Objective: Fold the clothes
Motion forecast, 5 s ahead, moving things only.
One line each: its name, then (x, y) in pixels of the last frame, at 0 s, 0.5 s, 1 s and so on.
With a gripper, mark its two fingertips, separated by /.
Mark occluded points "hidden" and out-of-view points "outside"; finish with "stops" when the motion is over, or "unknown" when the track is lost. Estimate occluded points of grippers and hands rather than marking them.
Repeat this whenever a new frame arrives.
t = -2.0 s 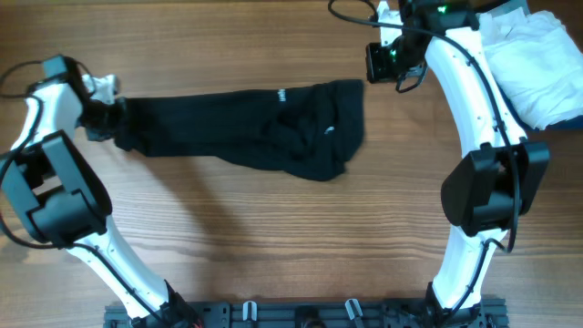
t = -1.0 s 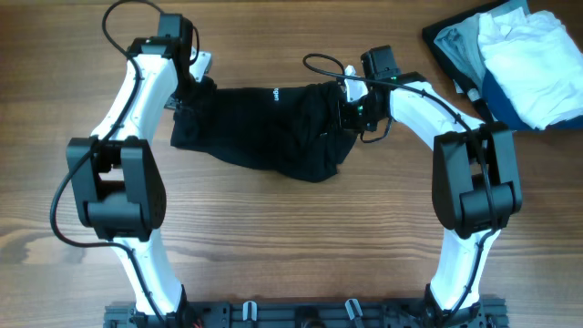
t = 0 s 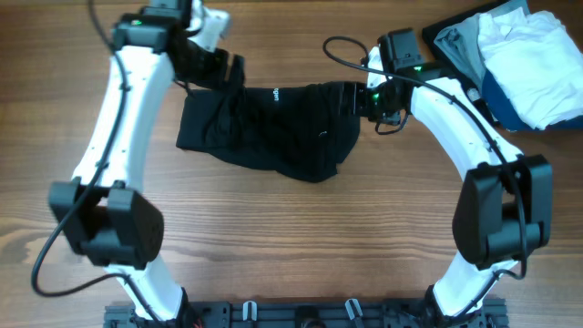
black garment: (271, 129) (270, 129) (291, 127) (326, 125) (301, 122) (282, 122) stops
robot's left gripper: (201, 71)/(243, 81) (154, 74)/(199, 73) (154, 83)/(200, 81) (152, 83)/(197, 82) (151, 73)/(196, 72) (150, 73)/(196, 72) (148, 71)/(194, 70) (104, 73)/(151, 66) (90, 78)/(135, 66) (194, 97)/(229, 104) (245, 101)/(262, 109)
robot's right gripper: (334, 110)/(369, 115) (322, 122)/(355, 129) (319, 122)/(320, 123) (386, 116)/(386, 117) (298, 104)/(299, 104) (250, 107)/(285, 102) (261, 88)/(298, 82) (226, 67)/(256, 62) (254, 72)/(287, 68) (334, 50)/(370, 59) (345, 60)/(379, 67)

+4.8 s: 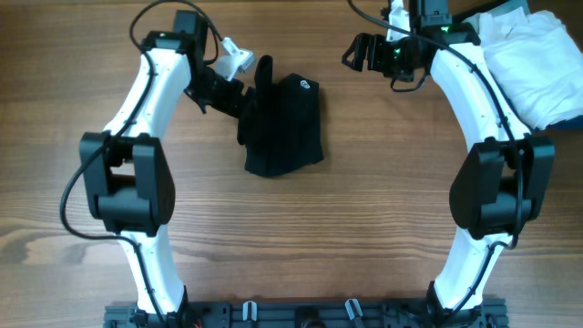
black garment: (281, 120) (279, 120) (278, 119) (276, 118) (300, 113) (325, 107) (349, 100) (374, 93) (398, 85) stops
robot's left gripper: (233, 102)/(260, 114) (239, 105)/(239, 105) (189, 103)/(228, 100) (96, 123)/(132, 100) (111, 119)/(147, 97) (111, 119)/(147, 98) (111, 119)/(147, 98) (112, 122)/(148, 101) stops
robot's right gripper: (345, 60)/(380, 67) (345, 60)/(379, 67) (341, 78)/(366, 80) (287, 109)/(287, 109) (340, 100)/(340, 100) (328, 68)/(367, 80) (324, 77)/(362, 92) (338, 122)/(378, 124) (382, 90)/(420, 73) (343, 62)/(383, 58) (367, 76)/(407, 74)

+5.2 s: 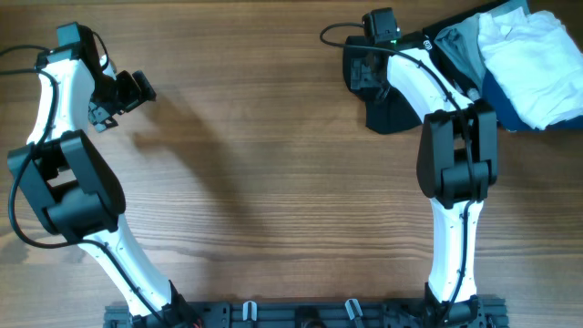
black garment: (394, 84) (393, 87) (412, 81) (488, 55) (563, 43) (538, 57) stops
robot's right gripper: (363, 79)/(402, 77) (387, 84)/(390, 84) (400, 65)/(404, 65) (526, 24)/(532, 24) outside (503, 60)/(551, 46) (515, 4)/outside (530, 43)/(573, 53) outside outside (488, 79)/(572, 68)

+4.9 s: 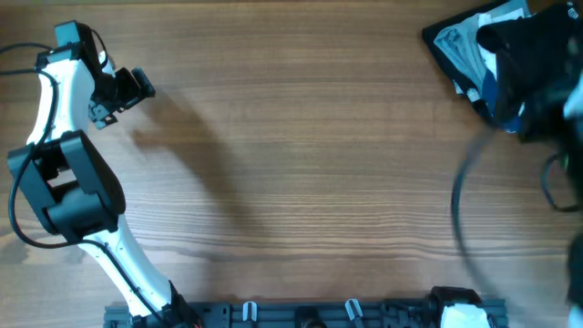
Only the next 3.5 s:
robot's left gripper: (115, 116)/(150, 94) (116, 116)/(151, 94) (116, 116)/(151, 94) (116, 116)/(151, 94) (135, 39)/(182, 36) (148, 149)/(198, 154) (148, 169)/(198, 174) (149, 172)/(199, 176)
robot's right gripper: (500, 53)/outside (430, 150)/(481, 151) (430, 163)/(474, 168) stops

